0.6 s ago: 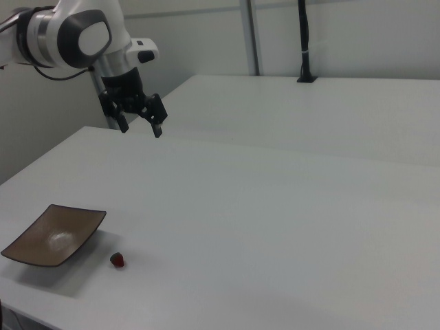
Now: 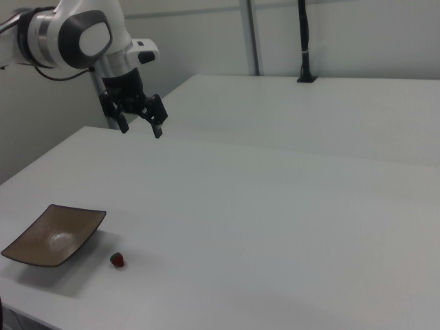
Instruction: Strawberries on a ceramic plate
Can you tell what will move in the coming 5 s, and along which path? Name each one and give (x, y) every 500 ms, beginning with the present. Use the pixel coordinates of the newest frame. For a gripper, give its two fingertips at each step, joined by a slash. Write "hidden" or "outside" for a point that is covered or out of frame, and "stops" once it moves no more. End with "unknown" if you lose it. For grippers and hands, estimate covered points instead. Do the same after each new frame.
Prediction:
small red strawberry: (117, 260) (117, 260) (117, 260) (117, 260) (117, 260) (117, 260) (116, 260) (116, 261) (115, 261) (112, 242) (100, 218)
gripper: (158, 136)/(128, 132) (155, 152)/(119, 154) (144, 174)/(107, 176) (134, 202)/(96, 203) (132, 225)/(94, 227) (132, 245)/(96, 249) (132, 249)/(99, 255) (126, 256)/(103, 260) (121, 258)/(110, 261) (117, 247)/(105, 249) (117, 207)/(104, 209)

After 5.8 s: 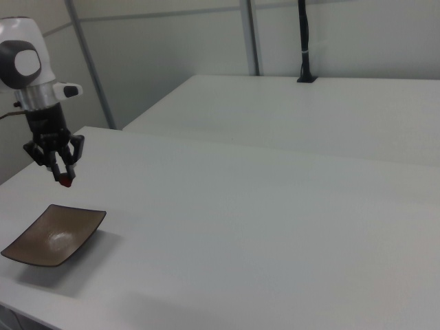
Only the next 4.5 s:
small red strawberry: (65, 180) (50, 194) (50, 209) (52, 224) (54, 239) stops
gripper: (73, 179)/(61, 180) (56, 194)/(46, 193) (61, 218)/(52, 216) (60, 232)/(51, 230) (59, 238)/(50, 235) (67, 226)/(41, 219) (76, 176)/(49, 173) (113, 141)/(88, 134) (141, 139)/(112, 134) (154, 135)/(124, 132)

